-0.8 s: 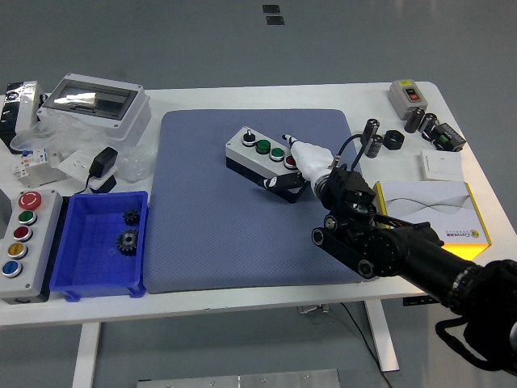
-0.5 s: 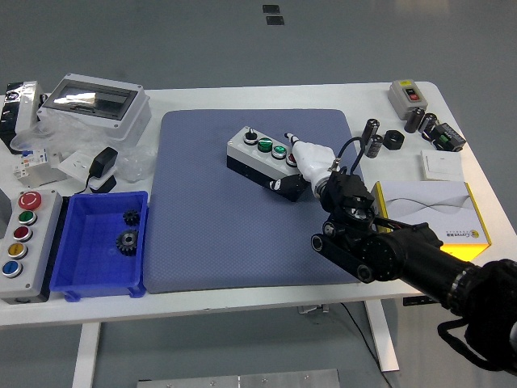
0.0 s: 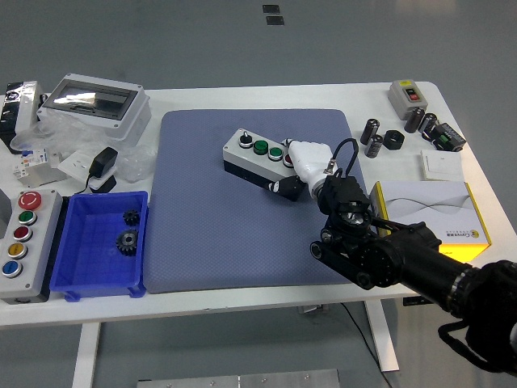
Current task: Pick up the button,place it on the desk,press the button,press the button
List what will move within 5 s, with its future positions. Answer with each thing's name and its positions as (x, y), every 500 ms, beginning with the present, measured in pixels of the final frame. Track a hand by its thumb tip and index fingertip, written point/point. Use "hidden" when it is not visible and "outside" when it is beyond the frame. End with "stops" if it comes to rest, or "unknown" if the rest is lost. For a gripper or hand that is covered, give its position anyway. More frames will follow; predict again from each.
grey four-button control box: (265, 164) (258, 157) (272, 213) (282, 218) (287, 220) (288, 221) (290, 221) (292, 221) (296, 221) stops
white and black robot hand: (267, 187)/(284, 142) (263, 181)/(275, 133) (286, 235)/(275, 183) (294, 240)/(285, 191) (297, 242)/(290, 193) (301, 242)/(288, 192) (304, 242)/(290, 192) (308, 241)/(292, 191) (311, 240)/(295, 190) (316, 240)/(298, 189) (333, 221)/(316, 166)

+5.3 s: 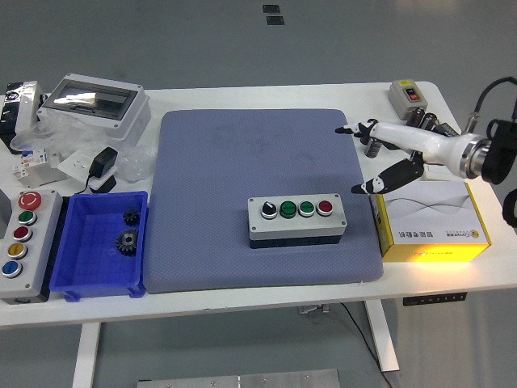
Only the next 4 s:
white and black robot hand: (352, 190)/(336, 131) (364, 221)/(336, 175) (348, 216)/(326, 191) (348, 220)/(325, 201) (350, 215)/(327, 194) (337, 174)/(314, 147) (325, 105)/(324, 62) (362, 104)/(371, 67) (417, 101)/(397, 86)

